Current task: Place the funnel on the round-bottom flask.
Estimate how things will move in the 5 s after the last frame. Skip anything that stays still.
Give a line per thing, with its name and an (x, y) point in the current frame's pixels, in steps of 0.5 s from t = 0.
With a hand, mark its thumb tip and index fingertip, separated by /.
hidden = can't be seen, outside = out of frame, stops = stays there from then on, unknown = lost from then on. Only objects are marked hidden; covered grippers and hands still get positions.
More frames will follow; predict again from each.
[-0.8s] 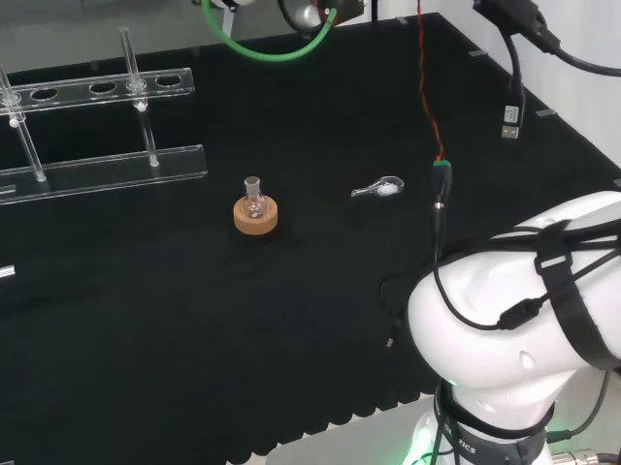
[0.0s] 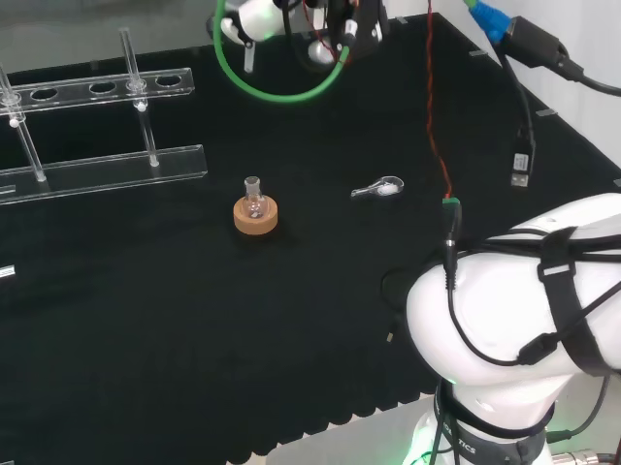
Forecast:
translucent plastic funnel: (243, 26) (238, 62) (231, 93) (233, 102) (235, 125) (244, 140) (244, 142) (244, 148) (244, 151) (243, 154) (243, 164)
robot hand: (226, 24)/(236, 10) (221, 65)/(232, 47) (214, 100)/(226, 79) (216, 111)/(228, 89) (218, 132)/(231, 112) (225, 145)/(238, 125) (223, 147)/(237, 126) (223, 152)/(236, 132) (224, 153)/(238, 134) (224, 157)/(238, 138) (224, 168)/(238, 147)

